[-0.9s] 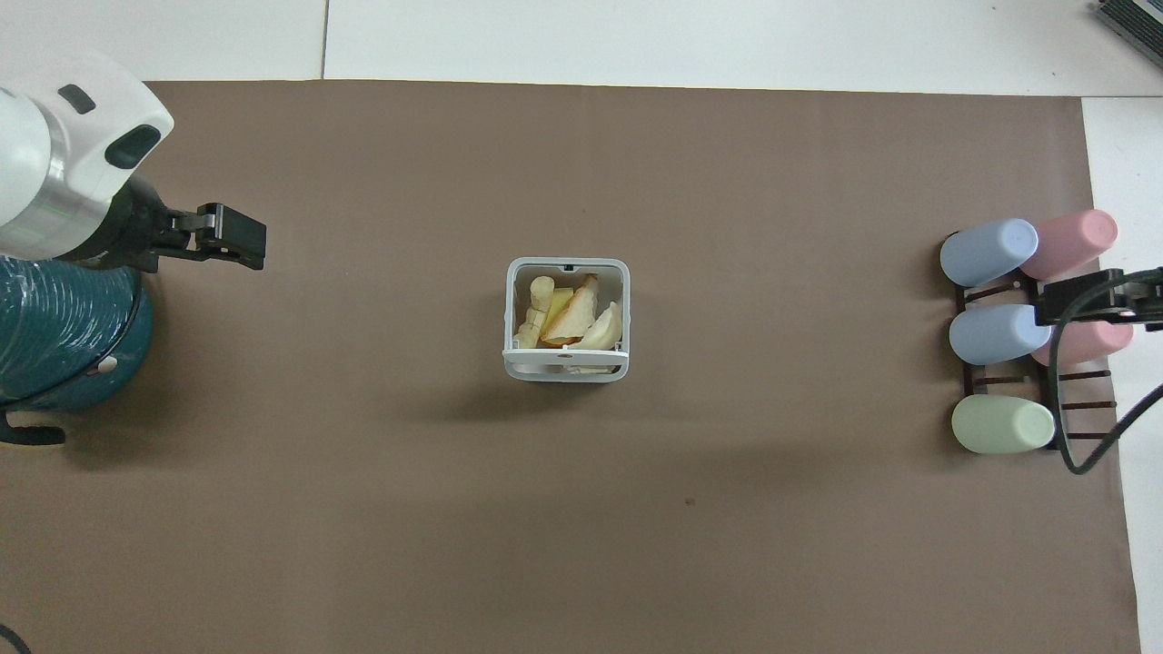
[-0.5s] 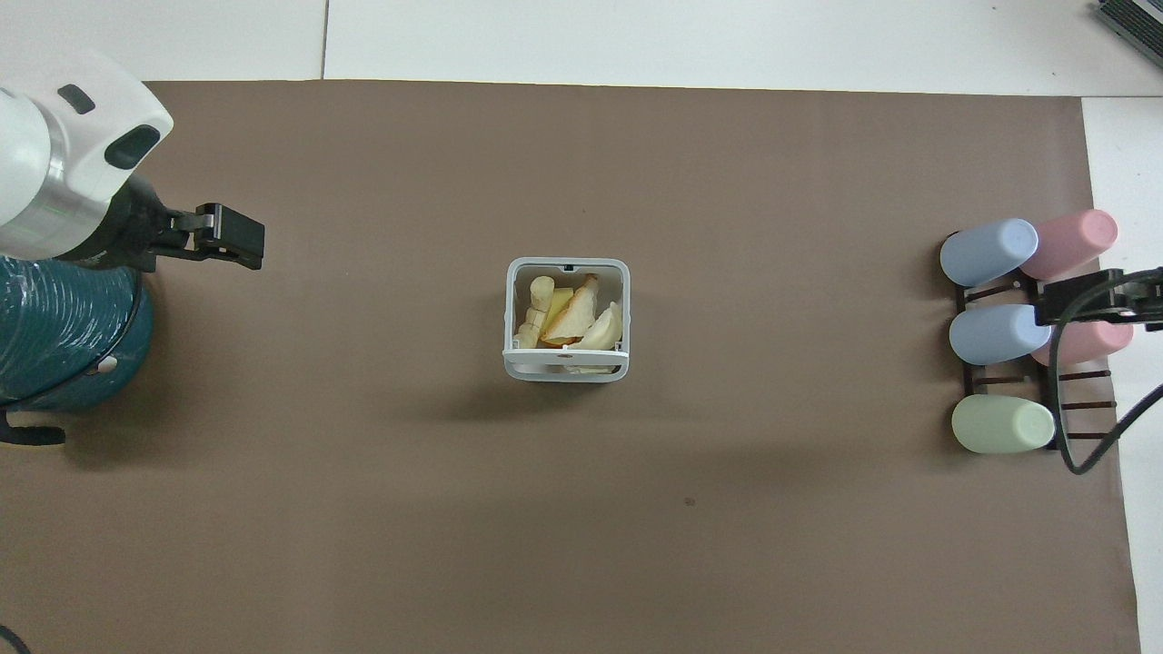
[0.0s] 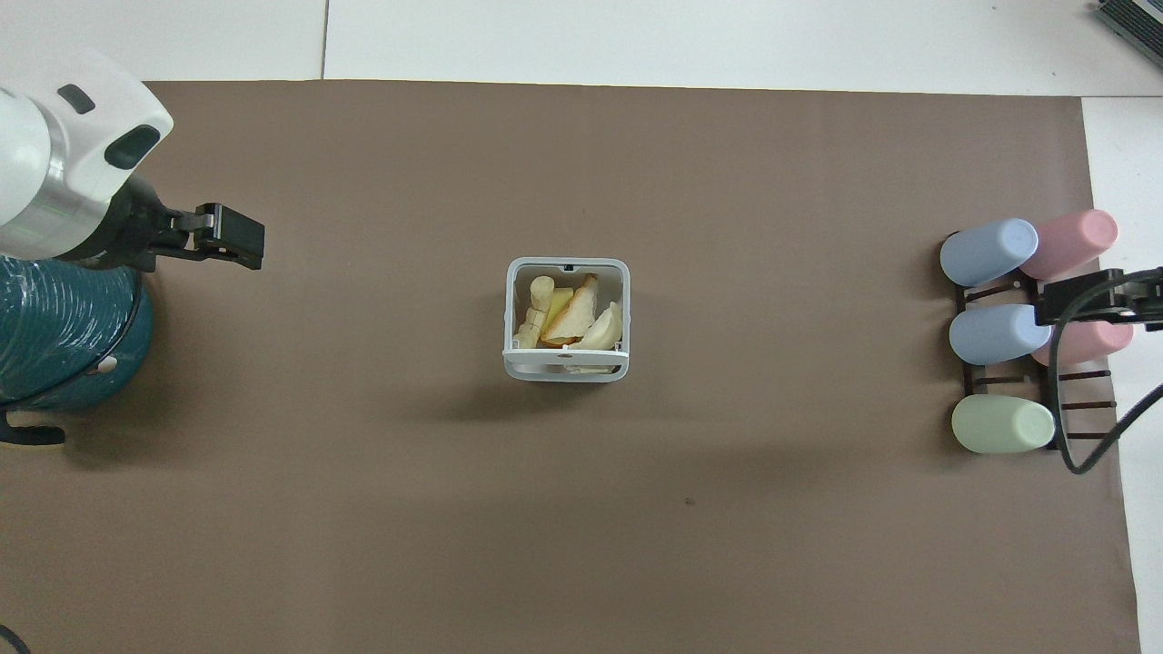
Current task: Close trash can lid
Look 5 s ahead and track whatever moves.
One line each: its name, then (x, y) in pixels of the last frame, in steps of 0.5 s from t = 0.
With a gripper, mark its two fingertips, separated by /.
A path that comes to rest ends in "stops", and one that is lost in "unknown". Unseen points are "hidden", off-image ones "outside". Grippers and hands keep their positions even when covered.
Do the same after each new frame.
white trash can lid: (567, 360) (567, 360) (567, 360) (567, 360) (567, 360) (567, 360) (567, 360) (567, 360) (567, 343) (567, 328) (567, 322)
left gripper: (262, 260)/(264, 236) (265, 260)/(267, 236) (269, 262)/(271, 238) (280, 268)/(284, 244) (371, 304)/(375, 286) (461, 346)/(461, 333) (541, 373)/(538, 362) (587, 360)/(582, 349) (600, 323)/(593, 312) (588, 278)/(581, 267) (583, 257)/(576, 247)

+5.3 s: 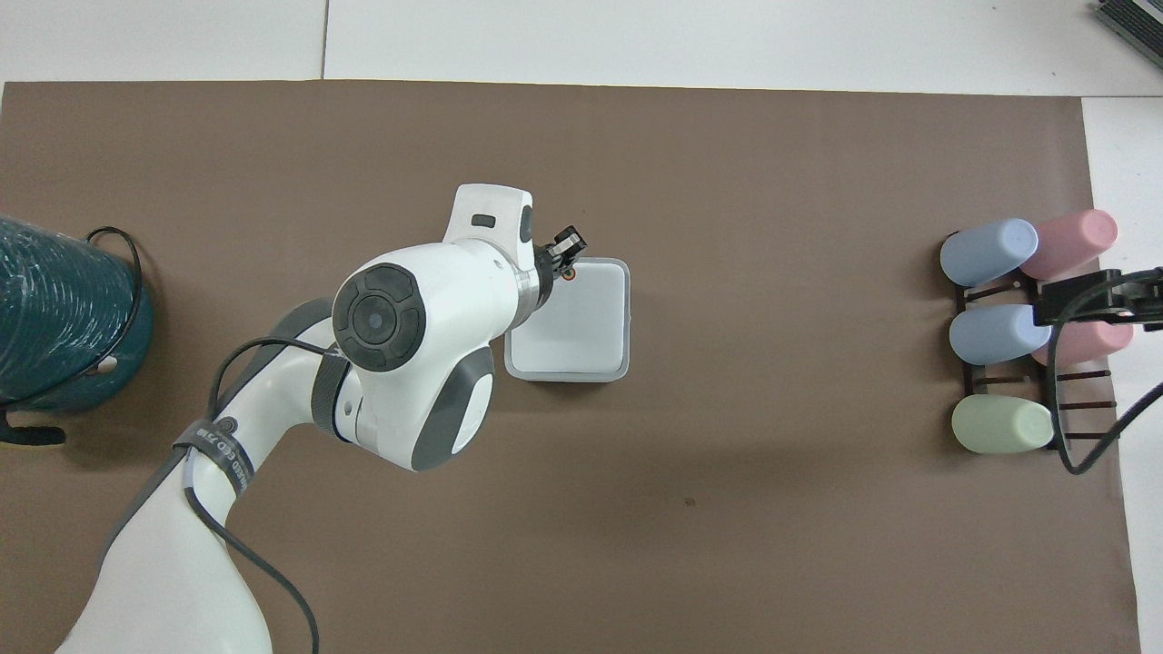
left gripper: (581, 247)/(574, 238) (581, 246)/(574, 237) (583, 240)/(575, 230) (545, 222)/(536, 209) (450, 202)/(441, 183) (222, 266)/(226, 235) (182, 281)/(187, 252) (146, 293)/(151, 264) (138, 294)/(141, 267) (154, 290)/(155, 266) (140, 282)/(140, 258)

